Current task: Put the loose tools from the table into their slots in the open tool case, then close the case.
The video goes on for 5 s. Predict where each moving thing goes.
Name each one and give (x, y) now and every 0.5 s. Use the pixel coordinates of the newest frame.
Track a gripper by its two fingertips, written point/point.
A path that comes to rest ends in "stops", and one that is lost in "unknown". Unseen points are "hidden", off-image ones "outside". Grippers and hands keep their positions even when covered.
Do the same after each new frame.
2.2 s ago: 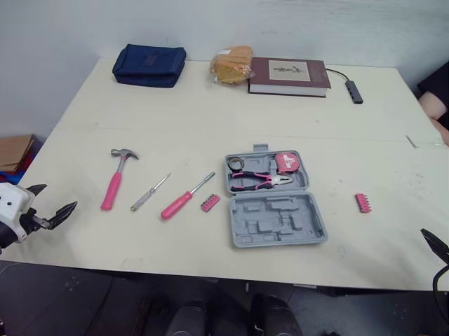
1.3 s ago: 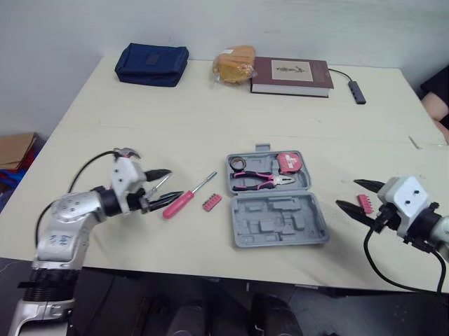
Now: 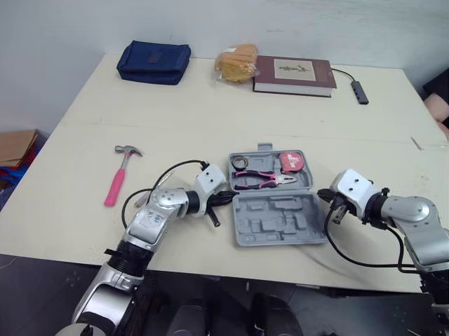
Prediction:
grey tool case: (277, 199) (275, 200) (273, 217) (273, 229) (274, 229) (273, 229) (271, 229) stops
pink-handled hammer: (120, 174) (120, 174) (121, 174) (121, 174) (121, 174) (119, 175) (116, 177) stops
pink bit holder: hidden hidden hidden (368, 204) (367, 204) (365, 203) (362, 202) stops
left gripper: (237, 192)/(237, 197) (238, 193)/(237, 197) (235, 204)/(234, 208) (234, 213)/(233, 217) (223, 207)/(222, 213) (146, 194)/(157, 205) (69, 187)/(92, 202) (89, 172)/(110, 192) (108, 175)/(126, 193) (127, 183)/(142, 197) (145, 185)/(153, 194)
right gripper: (317, 194)/(319, 190) (317, 201)/(318, 197) (314, 218)/(314, 214) (313, 228)/(312, 225) (329, 227)/(330, 220) (377, 242)/(393, 227) (412, 257)/(443, 236) (393, 248)/(428, 223) (358, 242)/(389, 211) (320, 238)/(346, 200) (297, 229)/(320, 188)

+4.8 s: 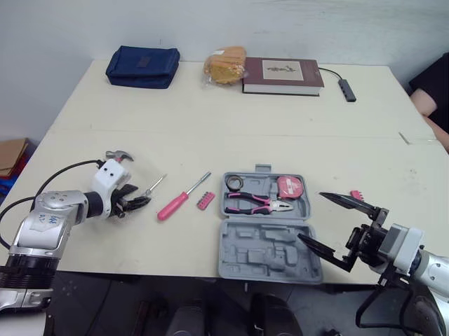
grey tool case: (267, 228) (271, 228) (271, 228) (271, 228) (271, 228) (270, 226) (268, 224) (267, 222) (264, 219) stops
clear tester screwdriver: (146, 195) (156, 181) (219, 205) (236, 214) (254, 223) (261, 225) (259, 222) (258, 220) (257, 217) stops
left gripper: (138, 188)/(151, 199) (155, 182)/(157, 186) (232, 204)/(232, 211) (241, 212)/(241, 219) (250, 219)/(250, 227) (255, 221)/(255, 228) (252, 219)/(253, 226) (253, 216)/(254, 221) (262, 202)/(262, 208) (270, 200)/(267, 205) (264, 208)/(262, 212)
right gripper: (297, 235)/(319, 193) (297, 220)/(321, 181) (325, 232)/(352, 195) (322, 236)/(350, 199) (319, 241)/(349, 203) (318, 240)/(348, 203) (318, 238)/(347, 201) (317, 238)/(347, 201) (315, 240)/(344, 204) (315, 242)/(344, 206) (319, 245)/(349, 209)

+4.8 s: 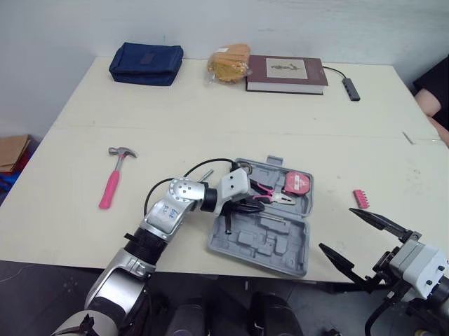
pink-handled hammer: (114, 177) (114, 177) (116, 179) (116, 180) (113, 181) (110, 183) (111, 182) (115, 179) (126, 171) (137, 163) (163, 166)
left gripper: (265, 206)/(263, 209) (262, 212)/(260, 215) (258, 206)/(257, 210) (210, 184)/(216, 199) (86, 172)/(109, 193) (15, 190)/(47, 201) (48, 183)/(79, 193) (95, 171)/(122, 178) (111, 167)/(132, 174) (128, 163)/(142, 169) (158, 167)/(164, 174)
right gripper: (319, 244)/(349, 209) (320, 246)/(350, 211) (326, 247)/(358, 212) (355, 255)/(390, 222) (393, 264)/(433, 234) outside (404, 265)/(435, 237) (341, 225)/(376, 192) (328, 225)/(360, 189) (315, 225)/(344, 186) (309, 230)/(336, 189)

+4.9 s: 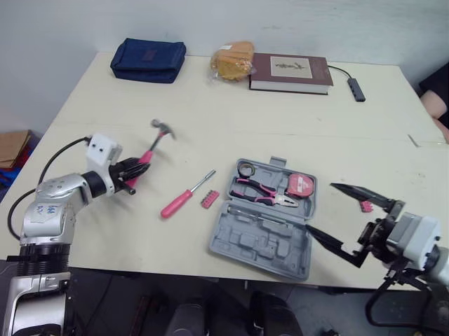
pink-handled hammer: (147, 157) (230, 204) (263, 227) (262, 228) (262, 228) (263, 230) (263, 231) (262, 233) (260, 233) stops
left gripper: (142, 160)/(150, 165) (221, 198)/(221, 209) (253, 218)/(250, 230) (255, 221)/(252, 231) (260, 221)/(258, 229) (269, 222)/(267, 227) (270, 226)/(268, 230) (270, 230)/(268, 234) (241, 212)/(243, 221) (193, 181)/(201, 200) (140, 165)/(154, 189)
right gripper: (305, 225)/(330, 184) (327, 247)/(356, 209) (337, 259)/(370, 222) (335, 261)/(369, 225) (334, 261)/(368, 225) (335, 261)/(368, 226) (336, 262)/(371, 228) (337, 264)/(372, 230) (351, 269)/(388, 238) (375, 276)/(417, 249) (395, 282)/(441, 258)

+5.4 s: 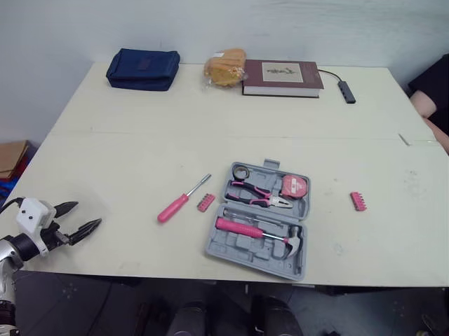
pink bit holder: (206, 202) (203, 203) (204, 202) (205, 202) (206, 201) (207, 200) (207, 196) (222, 226) (223, 233) (227, 233) (227, 233)
left gripper: (79, 202)/(102, 219) (114, 188)/(136, 212) (168, 189)/(188, 213) (186, 192)/(202, 211) (194, 194)/(206, 207) (201, 197)/(210, 204) (203, 192)/(210, 201) (225, 217)/(220, 233) (224, 226)/(221, 239) (228, 228)/(226, 239) (226, 228)/(224, 236)
right gripper: outside (370, 262)/(408, 237) (334, 248)/(365, 216) (323, 243)/(352, 209) (321, 241)/(349, 207) (319, 239)/(347, 204) (319, 243)/(347, 209) (317, 248)/(345, 213) (314, 250)/(341, 216) stops

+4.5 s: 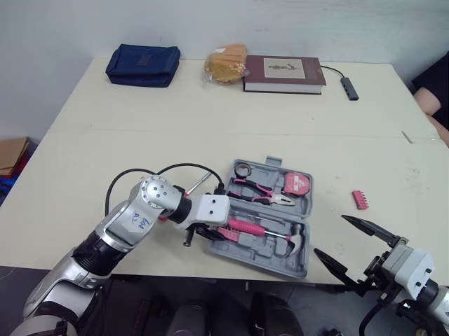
pink bit holder: (360, 200) (359, 199) (358, 198) (357, 198) (355, 198) (352, 197) (350, 196) (351, 196) (351, 196) (350, 195) (347, 194)
left gripper: (228, 228)/(226, 239) (226, 228)/(224, 236) (225, 227)/(223, 233) (225, 228)/(223, 232) (208, 218)/(210, 226) (116, 177)/(136, 201) (81, 191)/(105, 210) (152, 187)/(165, 216) (222, 183)/(225, 222) (239, 181)/(239, 222) (239, 179)/(238, 220)
right gripper: (314, 249)/(342, 216) (313, 251)/(340, 218) (312, 253)/(339, 220) (314, 254)/(341, 222) (335, 257)/(367, 226) (403, 270)/(445, 244) outside outside (345, 200)/(375, 195) (337, 200)/(367, 195) (338, 198)/(354, 194)

